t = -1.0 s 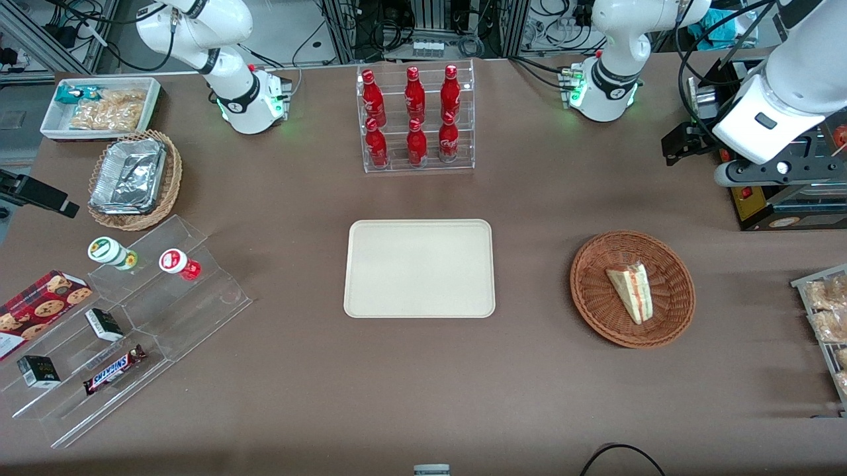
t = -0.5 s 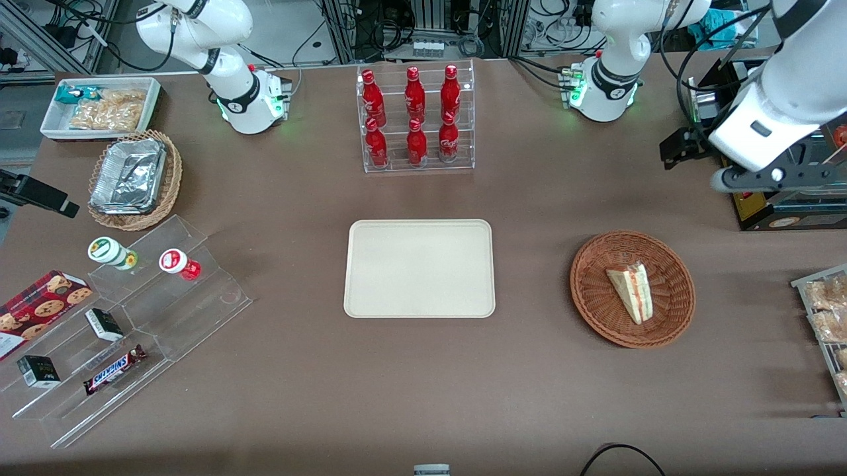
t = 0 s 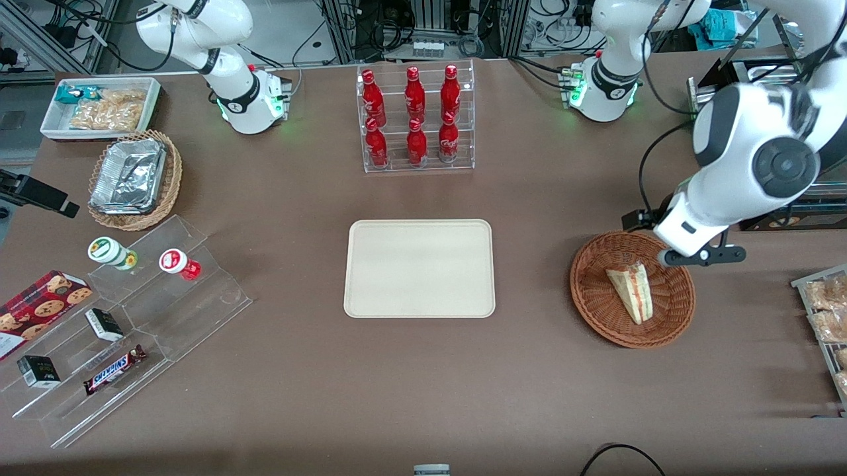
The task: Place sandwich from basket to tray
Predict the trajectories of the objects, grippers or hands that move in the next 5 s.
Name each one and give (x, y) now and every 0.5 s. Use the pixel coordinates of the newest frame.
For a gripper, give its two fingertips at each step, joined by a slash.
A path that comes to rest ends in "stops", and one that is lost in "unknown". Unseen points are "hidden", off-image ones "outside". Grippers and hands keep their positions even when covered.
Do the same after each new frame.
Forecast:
wedge sandwich: (631, 292) (631, 292) (631, 292) (628, 297) (592, 292) (453, 261) (422, 275) stops
gripper: (631, 228)/(675, 225) (619, 261)/(654, 248) (613, 277)/(645, 264) (621, 287)/(636, 280) (592, 277)/(599, 276) (454, 237)/(461, 237) (418, 261)/(435, 262) (434, 275)/(475, 272) (591, 254)/(642, 255) (671, 207)/(727, 207) (672, 156)/(731, 151)

